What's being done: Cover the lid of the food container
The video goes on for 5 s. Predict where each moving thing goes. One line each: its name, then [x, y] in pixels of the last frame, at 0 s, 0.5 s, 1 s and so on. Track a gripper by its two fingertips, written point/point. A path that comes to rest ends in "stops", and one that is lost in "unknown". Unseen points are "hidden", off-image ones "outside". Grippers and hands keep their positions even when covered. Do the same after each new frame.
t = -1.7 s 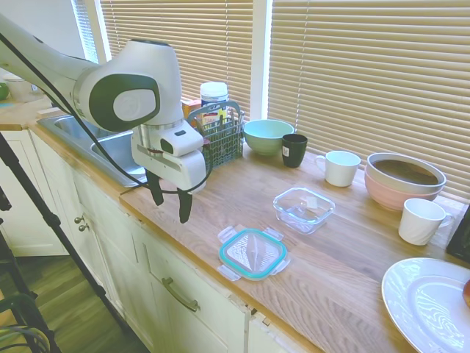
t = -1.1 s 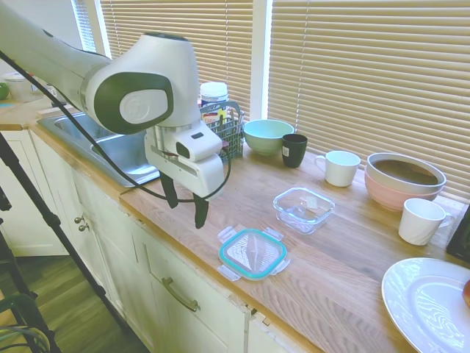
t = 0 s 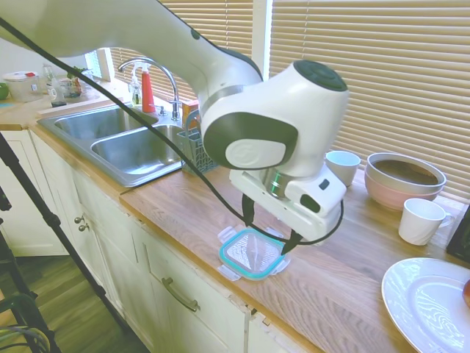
clear lid with teal rim: [253, 254] [253, 254] [253, 254] [253, 253] [249, 252] [244, 250] [234, 244] [228, 242] [228, 235] [236, 227] [245, 222]
gripper: [283, 248]/[252, 224] [296, 266]/[265, 241] [289, 265]/[261, 240] [286, 264]/[258, 239] [281, 264]/[253, 239] [277, 264]/[253, 240] [267, 259]/[252, 243] [256, 249]/[254, 245] [257, 237]/[257, 237] [252, 205]/[252, 205] [252, 189]/[252, 189]

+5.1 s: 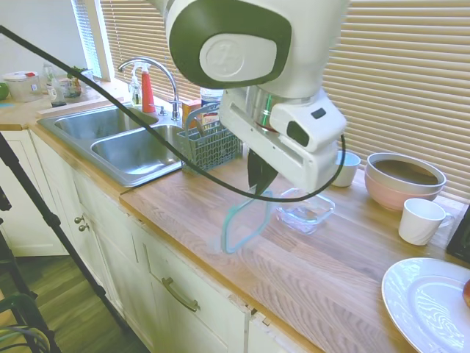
clear lid with teal rim: [247, 221] [280, 219] [318, 212] [326, 199] [318, 190] [323, 190] [328, 191] [325, 191] [322, 191] [316, 192] [311, 193]
gripper: [257, 189]/[257, 189] [294, 184]/[294, 184] [333, 172]/[333, 172] [343, 165]/[343, 165] [325, 156]/[325, 156] [337, 150]/[337, 150] [347, 155]/[347, 155] [346, 155]/[346, 155] [333, 153]/[333, 153] [313, 157]/[313, 157] [298, 161]/[298, 161]

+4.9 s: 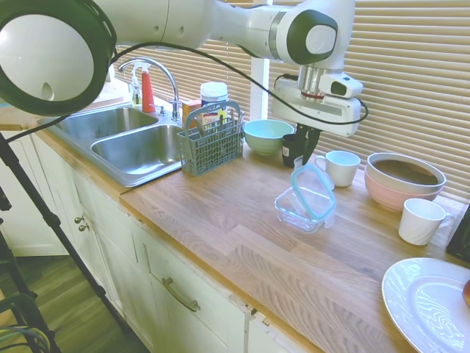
clear lid with teal rim: [313, 191] [306, 197] [303, 201] [303, 201] [305, 198] [312, 194] [314, 190] [316, 186] [314, 189] [311, 193] [310, 197]
gripper: [303, 159]/[303, 159] [286, 173]/[286, 173] [280, 184]/[280, 184] [280, 184]/[280, 184] [284, 172]/[284, 172] [299, 161]/[299, 161] [312, 152]/[312, 152] [306, 152]/[306, 152] [292, 157]/[292, 157] [289, 165]/[289, 165] [288, 174]/[288, 174]

